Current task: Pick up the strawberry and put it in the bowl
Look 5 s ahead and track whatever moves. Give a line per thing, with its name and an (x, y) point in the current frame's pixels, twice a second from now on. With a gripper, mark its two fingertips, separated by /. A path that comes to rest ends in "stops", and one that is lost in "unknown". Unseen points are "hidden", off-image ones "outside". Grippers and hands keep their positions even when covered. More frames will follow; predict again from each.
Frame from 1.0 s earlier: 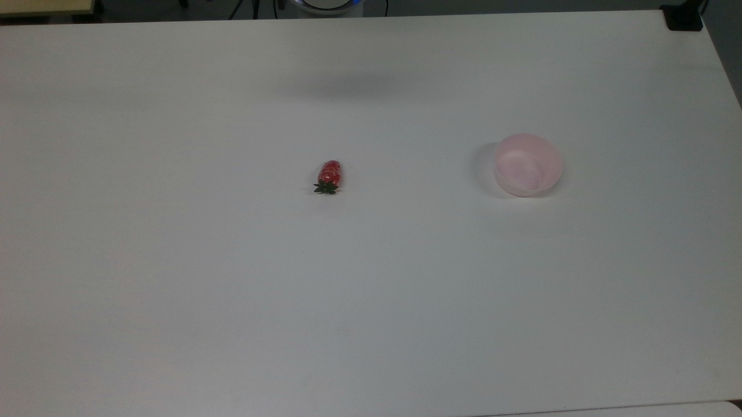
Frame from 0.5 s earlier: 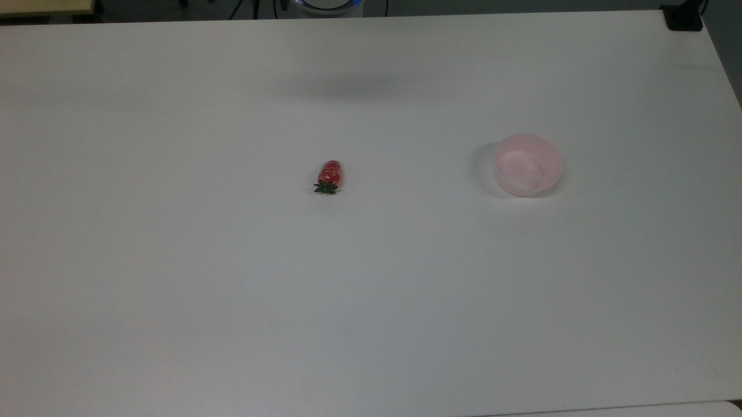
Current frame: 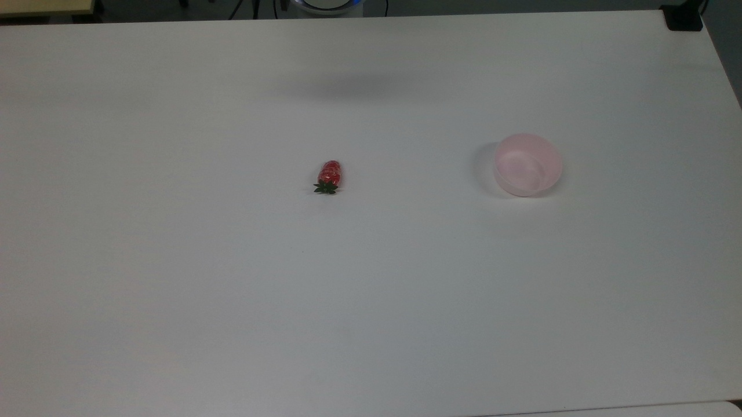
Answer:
red strawberry: (328, 177) (328, 177) (328, 177) (328, 177) (328, 177) (334, 180) (373, 169) (446, 148) (504, 143) (520, 167) (533, 171)
gripper: outside/(285, 7) (218, 7)/(285, 8) (232, 68)/(292, 66) (271, 133)/(323, 133) (305, 166)/(353, 169) (323, 184)/(354, 188) (353, 182)/(377, 183) (438, 155)/(464, 155) (501, 147)/(526, 148) (513, 156)/(541, 159) (510, 149)/(565, 153)

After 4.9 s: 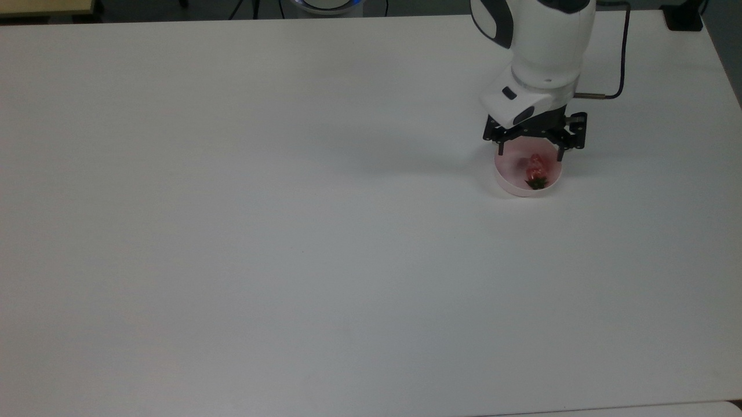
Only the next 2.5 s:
red strawberry: (536, 171) (521, 168) stops
gripper: (507, 152)/(560, 157) (461, 70)/(522, 79) (321, 6)/(382, 24) outside outside outside

